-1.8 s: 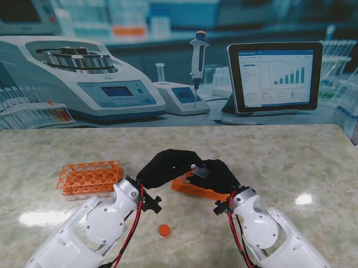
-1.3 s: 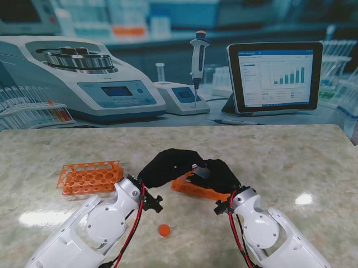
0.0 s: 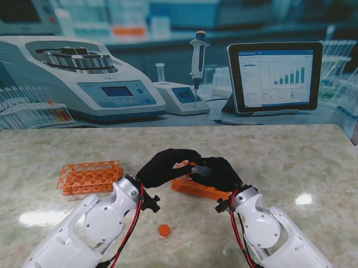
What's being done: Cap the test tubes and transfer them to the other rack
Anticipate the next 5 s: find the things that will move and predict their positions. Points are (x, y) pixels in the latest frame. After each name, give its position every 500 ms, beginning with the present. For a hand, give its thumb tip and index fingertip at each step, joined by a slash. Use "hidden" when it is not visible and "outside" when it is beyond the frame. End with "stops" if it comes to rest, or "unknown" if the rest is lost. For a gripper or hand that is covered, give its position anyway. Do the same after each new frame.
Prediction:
left black-gloved robot hand: (194, 169)/(204, 164) (196, 168)/(206, 160) (196, 165)/(204, 153) (193, 164)/(200, 147) (191, 167)/(197, 148) (193, 171)/(198, 152) (194, 172)/(199, 155) (195, 170)/(199, 156) stops

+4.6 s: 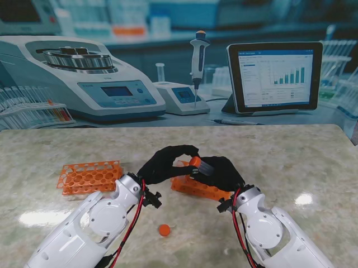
left black-gloved robot hand: (196, 170)/(199, 157) (197, 172)/(200, 158) (196, 172)/(202, 159) (195, 173)/(203, 159) (194, 172)/(205, 159) (189, 169)/(206, 159) (187, 166)/(205, 158) (188, 163)/(202, 154) (191, 164)/(200, 151) (196, 170)/(200, 154) (197, 170)/(200, 155)

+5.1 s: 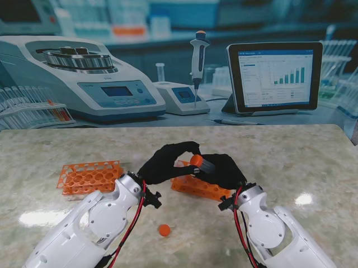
left black-gloved robot hand: (197, 170)/(200, 155) (197, 169)/(202, 155) (197, 170)/(203, 156) (197, 170)/(204, 156) (195, 170)/(207, 158) (192, 170)/(208, 158) (190, 169)/(207, 159) (192, 172)/(204, 156) (191, 172)/(203, 155) (191, 171)/(202, 153) (192, 166)/(201, 148)

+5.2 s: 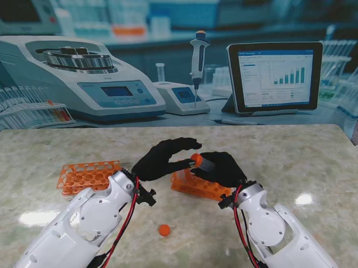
left black-gloved robot hand: (193, 164)/(201, 146) (195, 166)/(199, 146) (194, 170)/(197, 150) (196, 168)/(198, 152) (196, 168)/(199, 152) (195, 167)/(201, 152) (193, 167)/(204, 153) (190, 164)/(205, 156) (188, 161)/(204, 156) (191, 163)/(201, 151) (194, 166)/(199, 150)

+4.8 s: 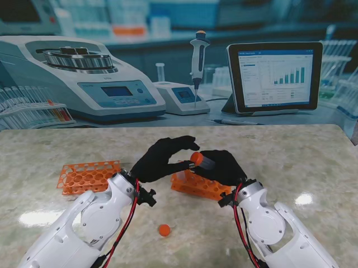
left black-gloved robot hand: (192, 165)/(199, 149) (197, 168)/(199, 152) (197, 168)/(200, 152) (197, 170)/(200, 153) (195, 170)/(203, 156) (193, 171)/(206, 160) (196, 172)/(208, 163) (197, 172)/(208, 165) (198, 170)/(206, 166) (198, 169)/(205, 166) (198, 167)/(202, 165)
right black-gloved robot hand: (191, 169)/(200, 154) (192, 171)/(200, 154) (192, 171)/(200, 154) (192, 171)/(200, 155) (192, 171)/(200, 155) (192, 171)/(200, 154) (191, 169)/(199, 153) (190, 170)/(199, 154) (189, 174)/(198, 157) (188, 175)/(197, 158) (185, 175)/(195, 158)

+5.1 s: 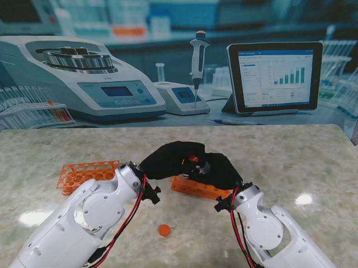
clear test tube: (204, 166) (201, 164) (200, 161) (201, 162) (200, 165) (200, 167) (198, 168) (195, 168) (187, 167) (180, 169) (168, 165)
orange screw cap: (193, 159) (189, 157) (187, 155) (189, 156) (188, 159) (189, 161) (187, 161) (182, 160) (173, 159) (167, 158) (156, 153)
left black-gloved robot hand: (197, 166)/(202, 165) (193, 165)/(197, 163) (191, 164)/(195, 161) (193, 165)/(200, 164) (194, 169)/(205, 165) (195, 170)/(201, 166) (192, 170)/(197, 167) (187, 170)/(191, 167) (178, 167)/(182, 165) (172, 166)/(177, 163) (160, 162)/(165, 159)
right black-gloved robot hand: (185, 175)/(195, 157) (185, 171)/(193, 153) (186, 168)/(192, 152) (187, 169)/(193, 155) (190, 173)/(194, 157) (187, 174)/(194, 158) (184, 174)/(192, 158) (181, 175)/(189, 157) (182, 173)/(183, 155) (184, 170)/(182, 155) (185, 169)/(183, 155)

